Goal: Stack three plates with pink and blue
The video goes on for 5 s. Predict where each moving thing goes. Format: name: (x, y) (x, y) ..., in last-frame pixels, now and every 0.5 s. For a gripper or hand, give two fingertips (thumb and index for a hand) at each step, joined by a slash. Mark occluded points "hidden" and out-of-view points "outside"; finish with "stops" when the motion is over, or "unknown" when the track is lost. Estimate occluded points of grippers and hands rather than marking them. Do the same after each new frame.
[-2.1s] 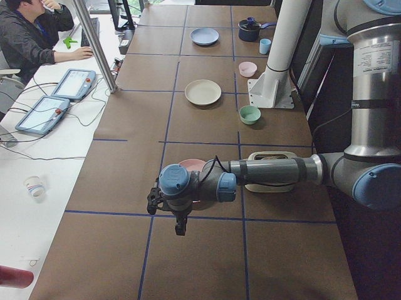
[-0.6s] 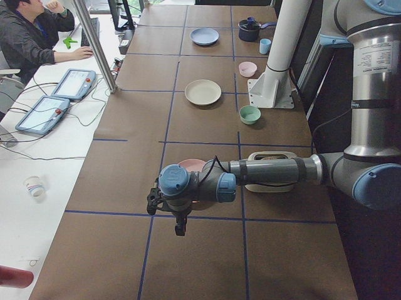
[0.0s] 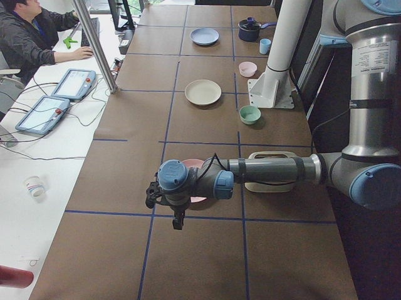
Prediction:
pink plate: (192, 175) (192, 175) (192, 175) (193, 174) (194, 174) (189, 165) (177, 147) (174, 126) (182, 107) (192, 98) (202, 89)
hand on the right: (81, 19)/(83, 16) (86, 21)/(90, 19) (92, 23)/(96, 22) (93, 23)/(98, 23) (93, 23)/(98, 23) (90, 24)/(95, 25) (84, 26)/(88, 28) (86, 26)/(90, 27) (93, 25)/(98, 24) stops
robot's left gripper: (181, 221)/(185, 198) (184, 217)/(185, 196) (188, 216)/(189, 197) (191, 211)/(192, 197) (192, 204)/(192, 201) (194, 197)/(194, 196) (183, 181)/(183, 180) (177, 143)/(177, 142) (188, 119)/(188, 118) (201, 103)/(201, 102) (208, 100)/(208, 99)

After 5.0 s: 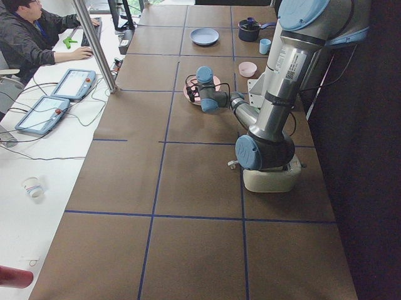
blue plate: (204, 36) (204, 36) (204, 36) (204, 36) (204, 36) (205, 36) (205, 36) (198, 31) (189, 29) (185, 40) (194, 61)
robot's left gripper: (208, 100)/(208, 99) (210, 101)/(207, 94) (210, 101)/(204, 88) (211, 99)/(206, 86) (211, 100)/(206, 86) (211, 100)/(206, 87) (210, 101)/(205, 88) (205, 112)/(202, 99) (197, 137)/(197, 123) (185, 162)/(189, 146) (181, 171)/(186, 154)
robot's right gripper: outside outside (200, 6)/(200, 2) (202, 20)/(202, 16) (205, 27)/(205, 23) (205, 29)/(205, 25) (205, 28)/(205, 27) (202, 23)/(202, 22) (190, 19)/(190, 19) (187, 33)/(187, 33) (197, 57)/(197, 57)

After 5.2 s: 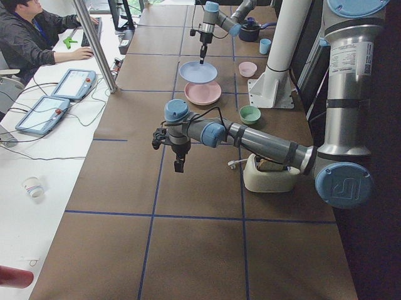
blue plate: (198, 72) (202, 80) (204, 87) (204, 88) stops
robot's left gripper: (181, 172)/(185, 155) (181, 176)/(186, 159) (182, 177)/(186, 160) (181, 177)/(185, 160) (178, 195)/(183, 175) (181, 219)/(186, 196) (184, 223)/(187, 200) (186, 225)/(190, 202) stops
robot's right gripper: (204, 67)/(204, 66) (207, 72)/(207, 72) (207, 73)/(207, 72) (202, 68)/(204, 64) (191, 51)/(191, 45) (186, 24)/(184, 18) (191, 10)/(188, 5) (196, 6)/(194, 1) (196, 2)/outside stops

